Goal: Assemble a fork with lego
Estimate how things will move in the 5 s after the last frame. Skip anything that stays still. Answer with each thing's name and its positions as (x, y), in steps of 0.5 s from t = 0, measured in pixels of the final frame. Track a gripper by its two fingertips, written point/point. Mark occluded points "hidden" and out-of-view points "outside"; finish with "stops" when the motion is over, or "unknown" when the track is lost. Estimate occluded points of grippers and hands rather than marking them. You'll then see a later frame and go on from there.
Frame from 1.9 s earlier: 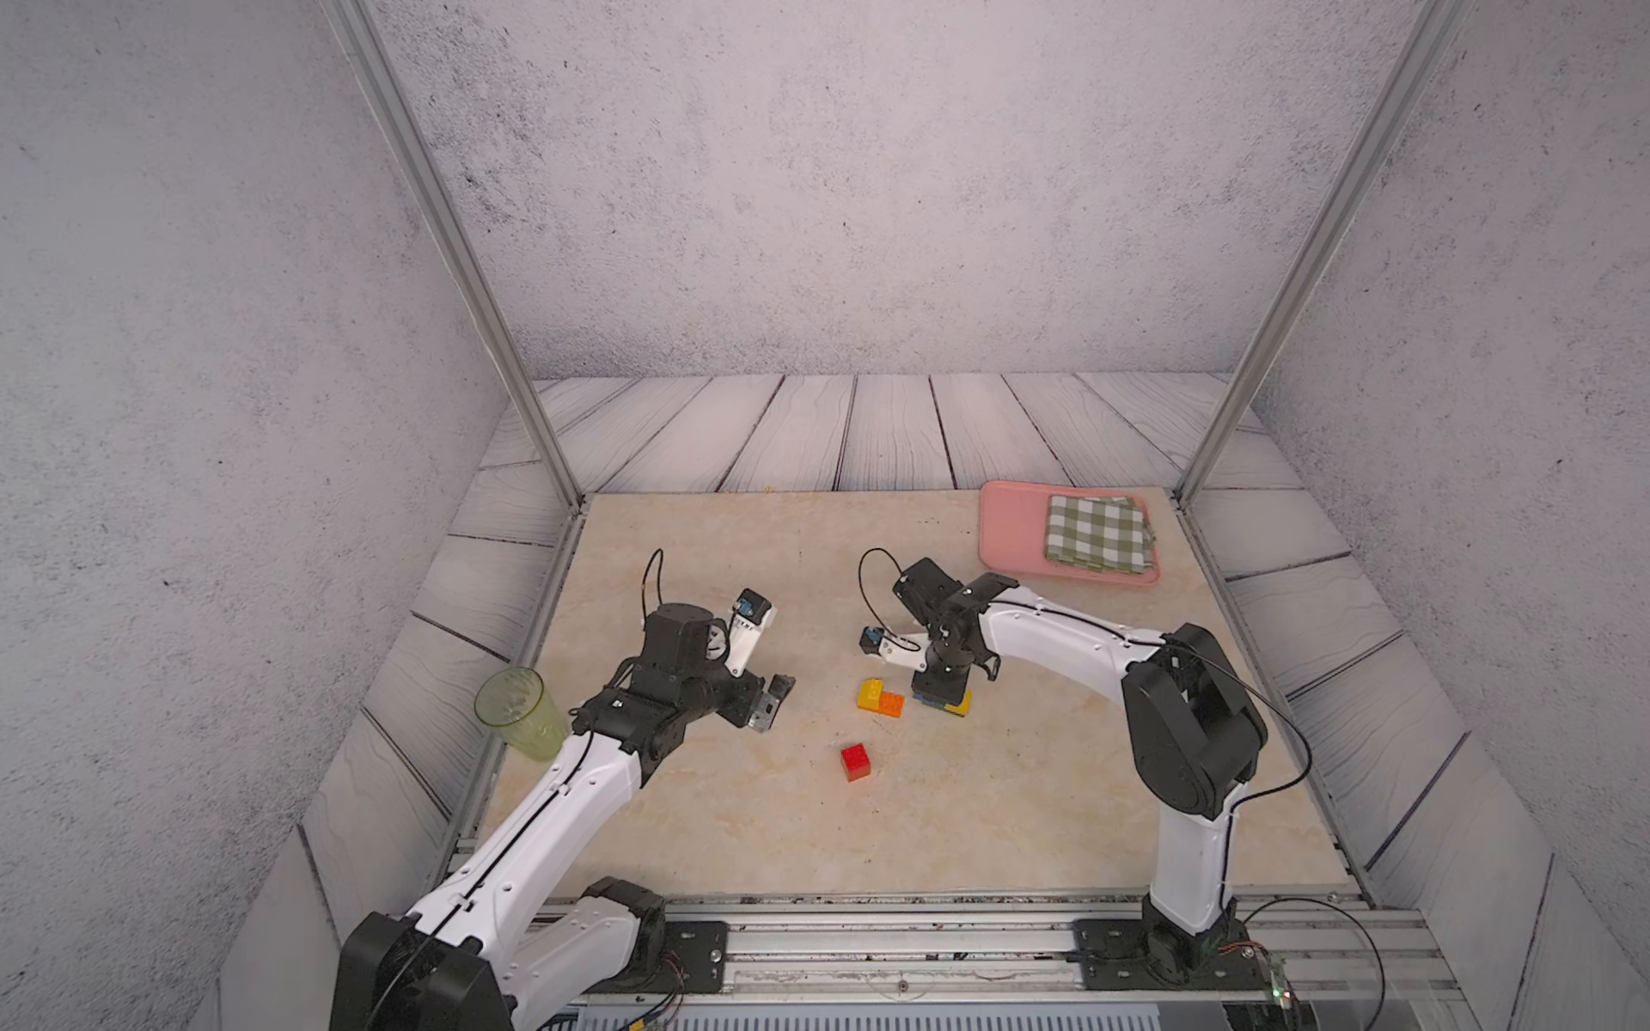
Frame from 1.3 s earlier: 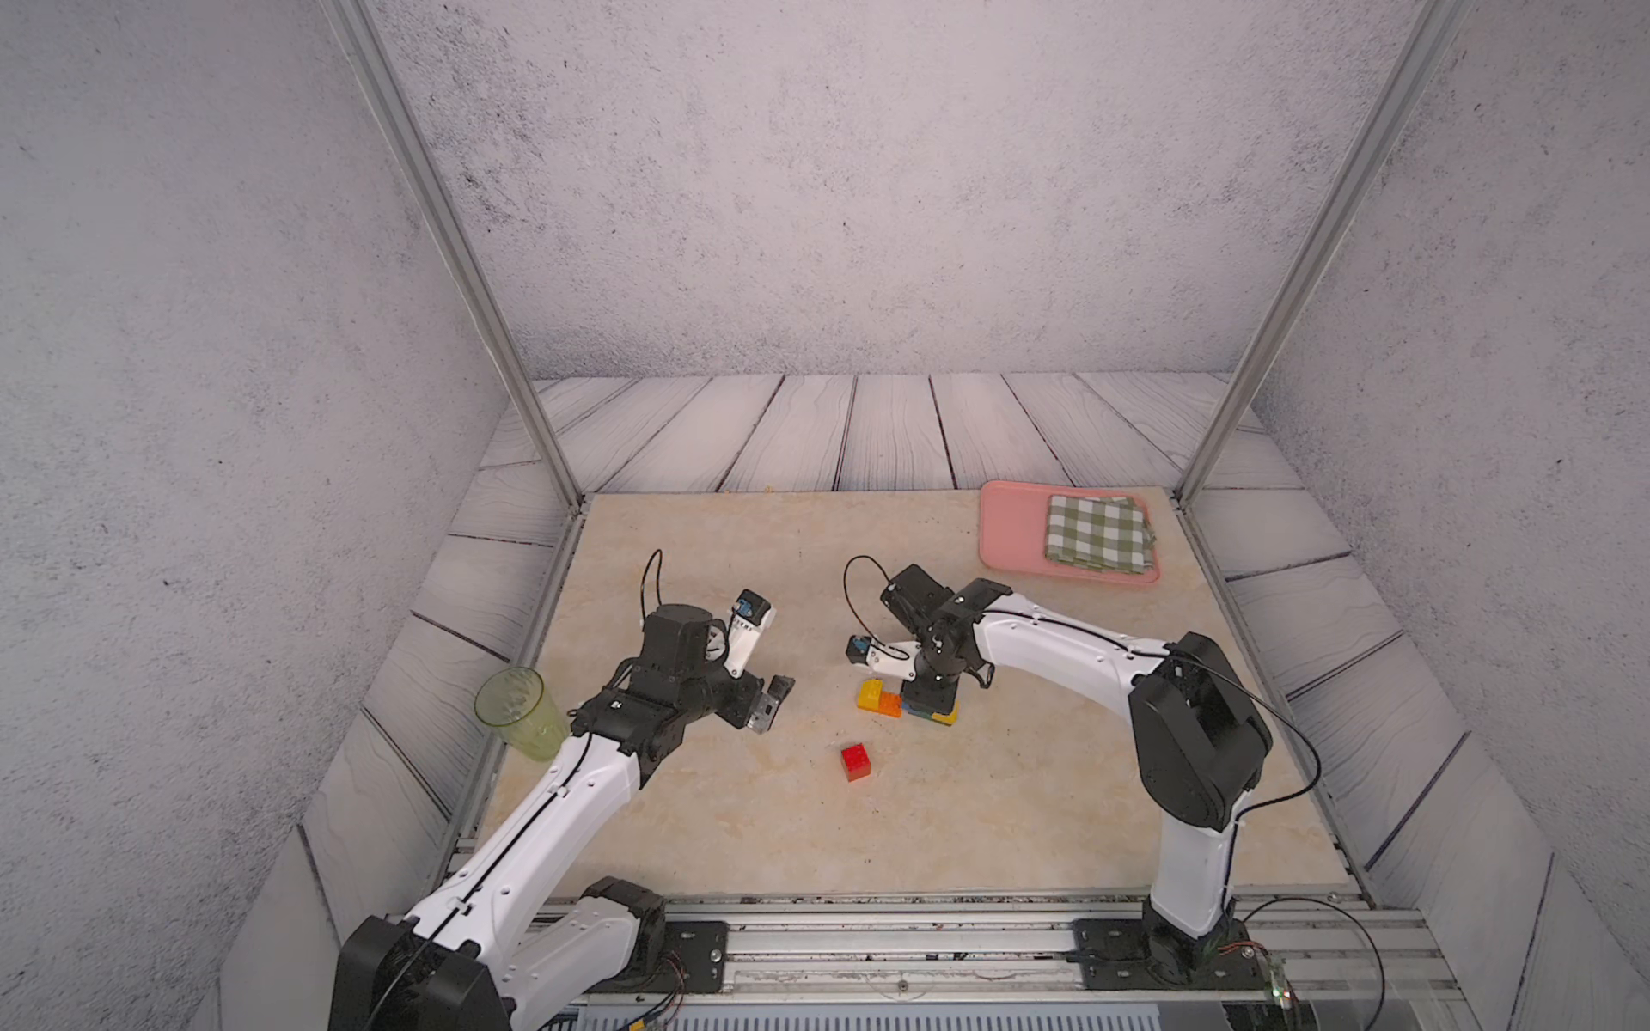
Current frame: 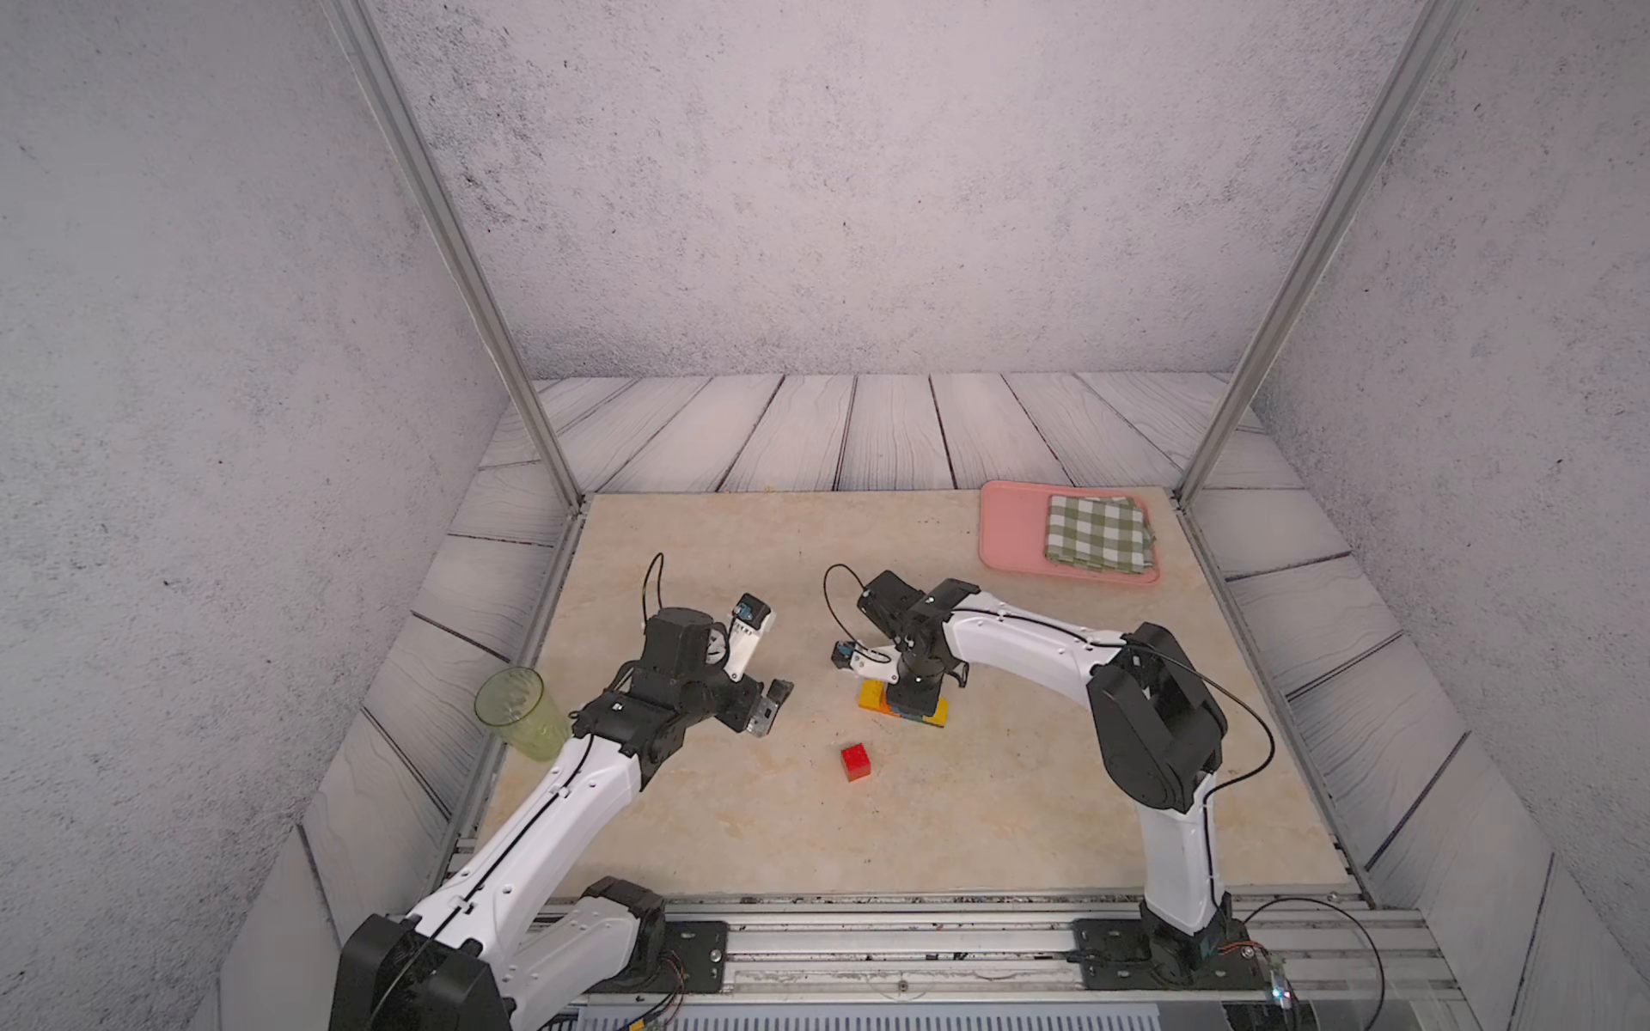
robot's left gripper: (734, 652)/(790, 688) (732, 653)/(788, 689) (731, 654)/(787, 690) (731, 654)/(787, 689) (735, 651)/(790, 688) (740, 642)/(794, 681) (744, 625)/(798, 665) stops
robot's right gripper: (906, 709)/(911, 688) (902, 712)/(909, 692) (904, 718)/(911, 697) (907, 708)/(913, 688) (917, 699)/(923, 679) (925, 700)/(935, 673) (918, 649)/(940, 607) (929, 617)/(949, 576) (919, 632)/(939, 596) (921, 638)/(932, 620) (921, 634)/(930, 619)

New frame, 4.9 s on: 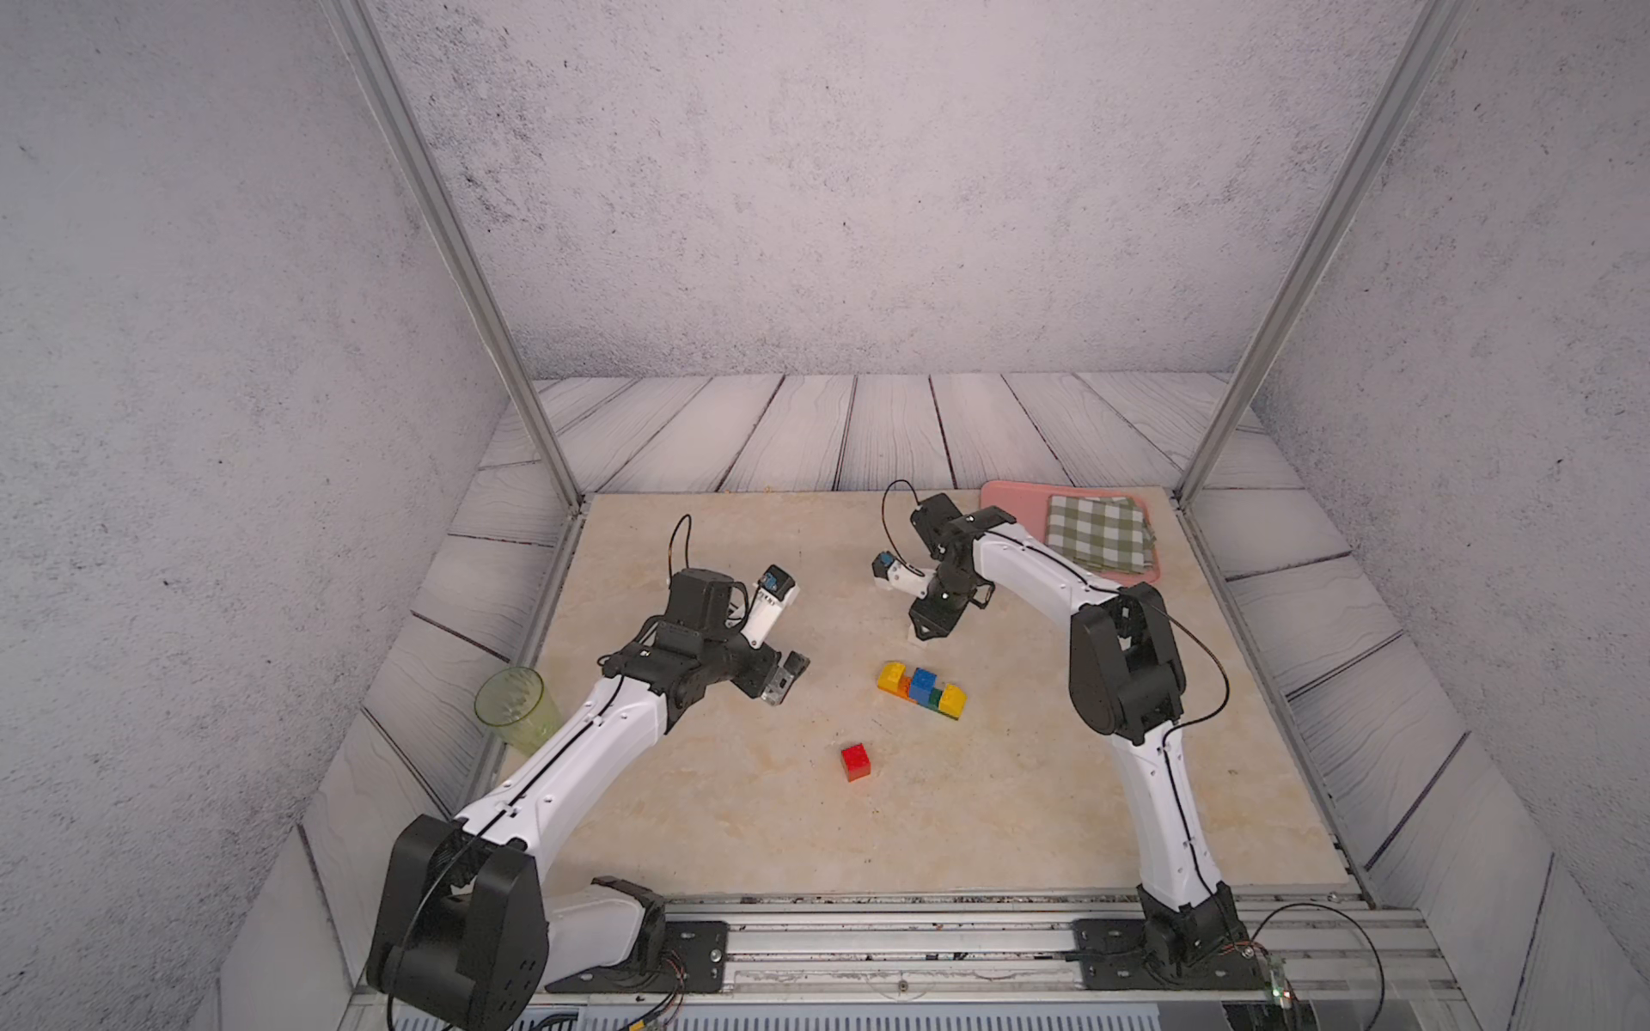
white lego brick: (923, 624) (892, 634) (879, 697) (865, 730) (856, 745) (856, 751) (856, 754) (858, 749) (865, 731) (871, 722) (874, 719)
red lego brick: (856, 760) (856, 760) (856, 760) (856, 760) (856, 760) (856, 761) (856, 762) (858, 757) (865, 742) (871, 735) (874, 732)
robot's left gripper: (755, 624)/(806, 663) (727, 632)/(785, 671) (693, 686)/(755, 726) (676, 704)/(740, 743) (669, 704)/(735, 742) (669, 704)/(734, 742) (669, 704)/(734, 741) (669, 705)/(734, 742) (689, 700)/(750, 741) stops
robot's right gripper: (921, 636)/(930, 621) (895, 620)/(902, 600) (887, 725)/(888, 701) (868, 742)/(865, 718) (865, 753)/(861, 728) (865, 762)/(859, 738) (866, 758)/(859, 734) (863, 759)/(858, 736) (879, 726)/(878, 704) (879, 724)/(879, 702) (880, 732)/(885, 687)

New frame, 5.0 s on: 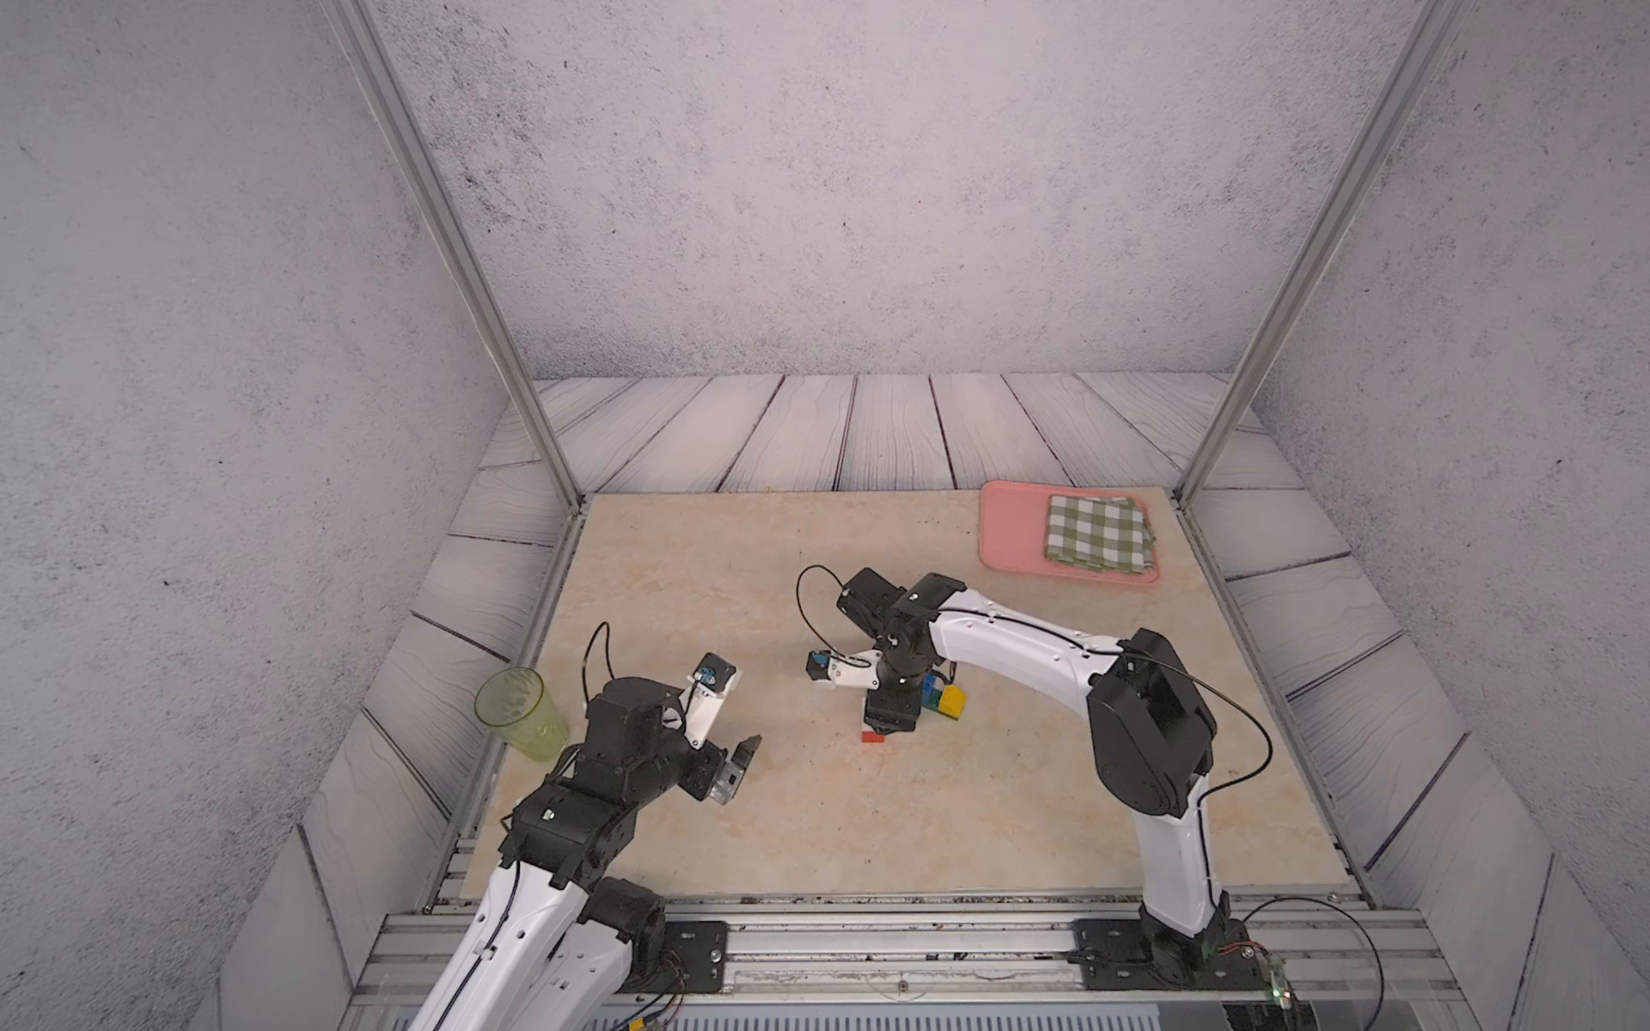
yellow and orange lego piece: hidden (897, 680) (897, 681) (899, 682) (897, 683) (897, 659) (889, 624) (868, 653) (854, 684) (851, 695) (851, 699)
blue, green and yellow lego piece: (941, 693) (941, 693) (941, 694) (941, 695) (941, 696) (941, 677) (931, 642) (916, 663) (903, 687) stops
robot's left gripper: (698, 699)/(757, 741) (710, 676)/(767, 722) (736, 671)/(788, 719) (737, 668)/(789, 716) (737, 668)/(789, 715) (737, 666)/(789, 714) (722, 668)/(776, 720) (708, 689)/(763, 740) (703, 701)/(759, 751) stops
robot's right gripper: (880, 732)/(885, 687) (900, 669)/(918, 623) (915, 688)/(934, 644) (915, 700)/(932, 662) (919, 700)/(928, 680) (921, 687)/(929, 668) (914, 623)/(922, 602) (900, 672)/(902, 648) (885, 696)/(885, 672) (881, 706)/(880, 682) (879, 709)/(878, 686)

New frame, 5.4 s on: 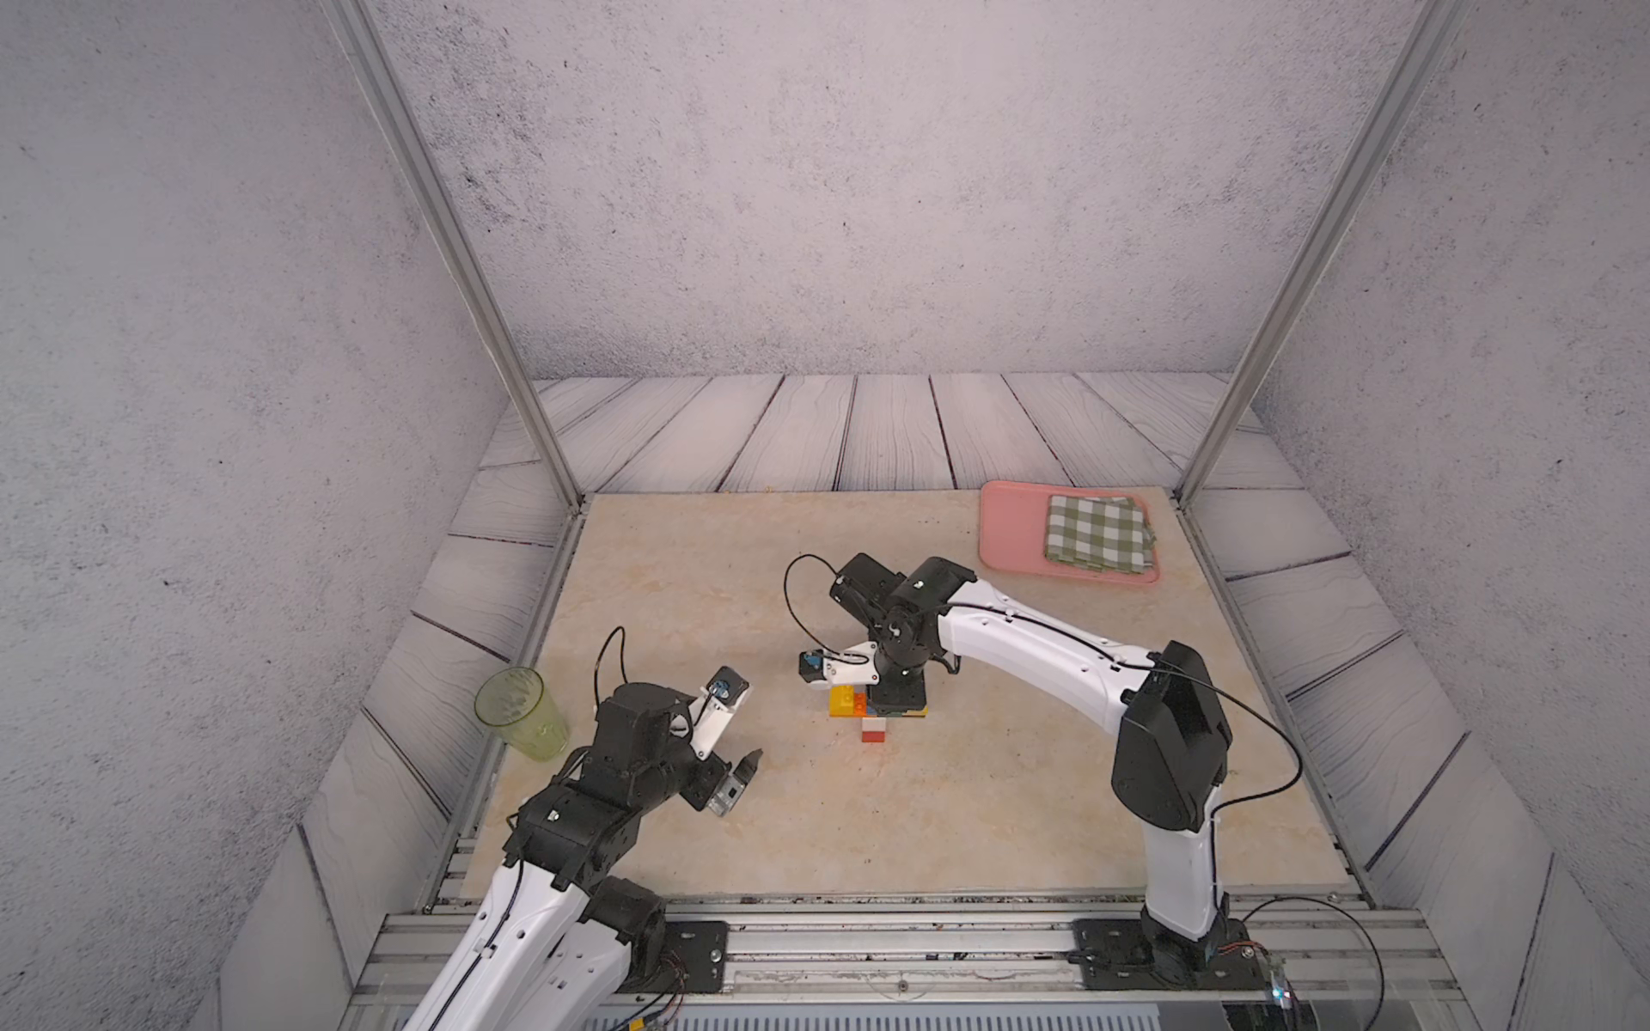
yellow and orange lego piece: (851, 701) (849, 701) (848, 701) (848, 701) (856, 677) (866, 644) (889, 626) stops
blue, green and yellow lego piece: (897, 701) (895, 701) (895, 701) (895, 701) (901, 688) (910, 670) (924, 659) (918, 663) stops
white lego brick: (874, 714) (874, 714) (874, 714) (872, 716) (875, 700) (879, 678) stops
red lego brick: (874, 732) (874, 732) (874, 732) (872, 732) (870, 716) (869, 693) (871, 677) (861, 670) stops
robot's left gripper: (703, 706)/(758, 755) (703, 706)/(758, 756) (702, 706)/(758, 755) (702, 706)/(758, 755) (703, 705)/(759, 753) (714, 696)/(769, 744) (724, 691)/(777, 739) (736, 688)/(788, 733) (750, 675)/(803, 713) (756, 662)/(812, 688) (762, 662)/(817, 683)
robot's right gripper: (881, 711)/(880, 688) (880, 711)/(879, 687) (880, 712)/(878, 689) (879, 711)/(878, 687) (876, 691)/(879, 668) (890, 664)/(900, 647) (906, 642)/(920, 635) (908, 648)/(921, 649) stops

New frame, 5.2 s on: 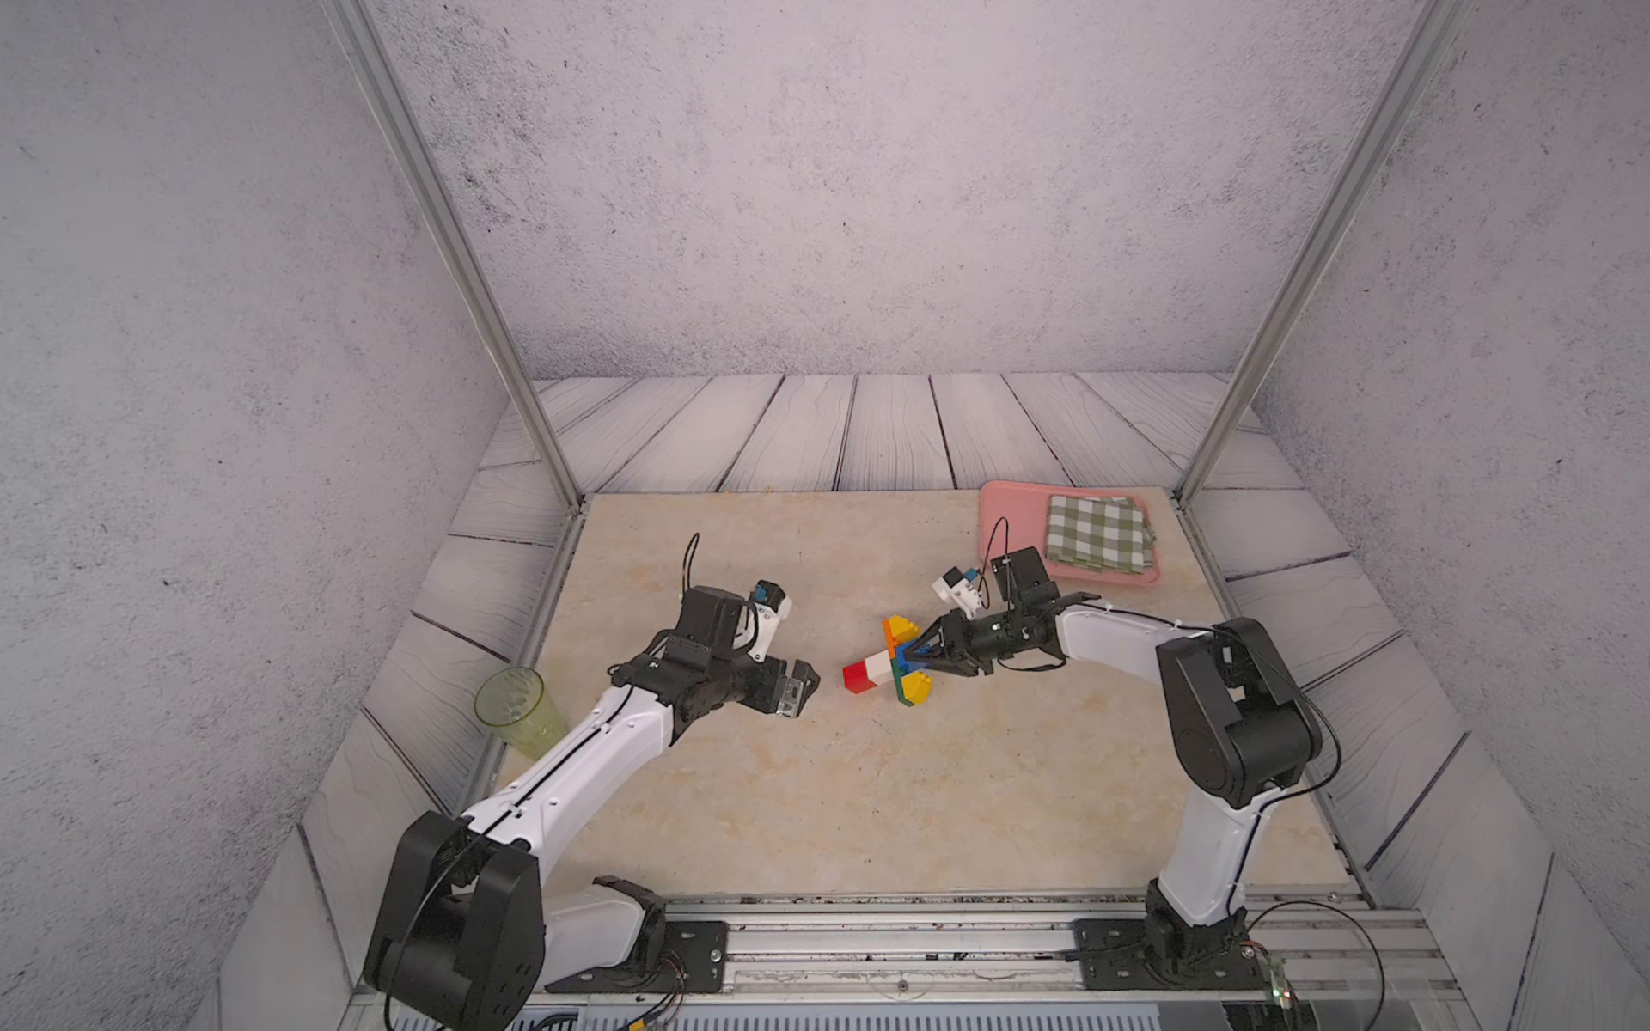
robot's left gripper: (762, 661)/(818, 682) (763, 661)/(818, 682) (763, 661)/(818, 682) (763, 663)/(818, 684) (763, 666)/(818, 686) (759, 664)/(815, 684) (706, 631)/(770, 643) (631, 638)/(698, 634) (616, 636)/(682, 628) (624, 632)/(688, 626) (630, 637)/(693, 633)
robot's right gripper: (907, 654)/(917, 662) (905, 661)/(916, 669) (906, 663)/(916, 672) (910, 673)/(923, 689) (909, 660)/(932, 687) (926, 662)/(968, 685) (974, 629)/(1031, 637) (1068, 553)/(1130, 566) (1087, 545)/(1153, 554) (1089, 614)/(1156, 620) (1082, 639)/(1147, 645)

